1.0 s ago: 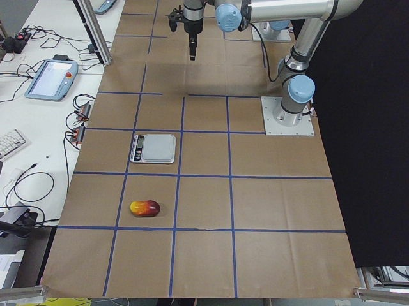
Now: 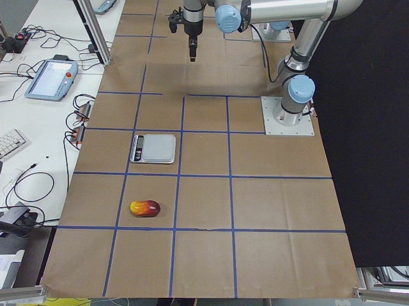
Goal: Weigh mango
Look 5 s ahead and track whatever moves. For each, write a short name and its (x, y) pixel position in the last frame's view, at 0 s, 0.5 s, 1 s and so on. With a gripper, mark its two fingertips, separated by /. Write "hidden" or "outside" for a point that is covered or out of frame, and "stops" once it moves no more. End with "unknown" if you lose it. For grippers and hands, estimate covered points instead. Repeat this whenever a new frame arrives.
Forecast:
red and yellow mango: (145, 208) (145, 208) (145, 208) (145, 208) (145, 208) (145, 208) (145, 208) (145, 208) (146, 203) (150, 180) (153, 157)
robot gripper: (192, 61)/(192, 57) (192, 62)/(192, 59) (191, 64)/(191, 60) (185, 94)/(184, 90) (168, 143)/(167, 136) (145, 197)/(146, 187) (140, 214)/(141, 202) (142, 216)/(143, 203) (144, 213)/(146, 198) (147, 189)/(150, 176) (150, 166)/(153, 153)

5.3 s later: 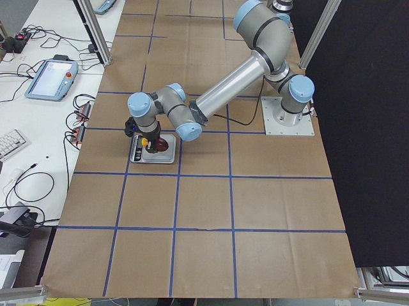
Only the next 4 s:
robot gripper: (151, 152)/(155, 140) (151, 153)/(156, 141) (153, 141)/(157, 130) (157, 117)/(160, 108) (170, 79)/(171, 71) (177, 62)/(176, 55) stops

